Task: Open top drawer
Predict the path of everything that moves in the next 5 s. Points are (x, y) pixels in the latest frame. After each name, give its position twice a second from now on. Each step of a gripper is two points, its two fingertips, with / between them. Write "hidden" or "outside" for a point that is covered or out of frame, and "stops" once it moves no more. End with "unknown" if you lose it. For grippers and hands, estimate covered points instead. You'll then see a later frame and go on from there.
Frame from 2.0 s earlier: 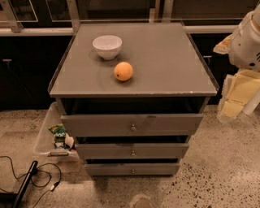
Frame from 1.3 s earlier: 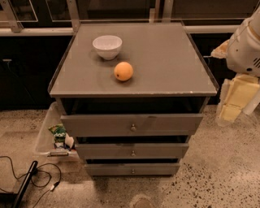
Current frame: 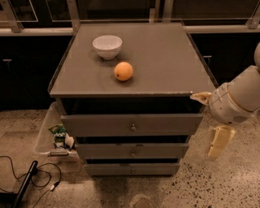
robot gripper with yellow fingers: (190, 97)/(210, 159) (186, 105)/(205, 165) (179, 110)/(198, 164) (173, 110)/(190, 160) (168, 108)/(183, 155) (164, 106)/(177, 152) (161, 107)/(173, 152) (161, 110)/(167, 143) (161, 113)/(164, 135) (160, 117)/(162, 131) (160, 117)/(162, 132)

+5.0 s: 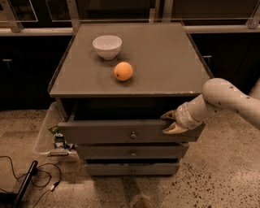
grey top drawer: (132, 121) (133, 122) (133, 124) (133, 127) (133, 131) (133, 131) (133, 131) (133, 131) (133, 132) stops
robot gripper with yellow fingers: (160, 117)/(162, 132) (161, 119)/(164, 136) (162, 121)/(165, 139) (164, 125)/(166, 139) (165, 132)/(169, 145) (166, 124)/(174, 155) (167, 117)/(179, 164) (170, 124)/(177, 166) (171, 130)/(175, 161) (172, 135)/(174, 154) (172, 137)/(173, 153)

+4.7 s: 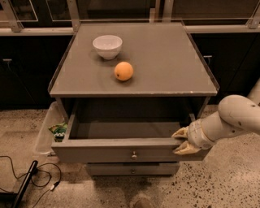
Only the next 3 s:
grey top drawer: (133, 134) (133, 134) (133, 135) (133, 136) (133, 142) (133, 149) (134, 152)
robot gripper with yellow fingers: (172, 136)/(173, 152) (172, 137)/(173, 153) (172, 138)/(173, 154) (172, 139)/(181, 169) (177, 149)/(183, 176) (181, 158)/(187, 183) (182, 157)/(197, 199)

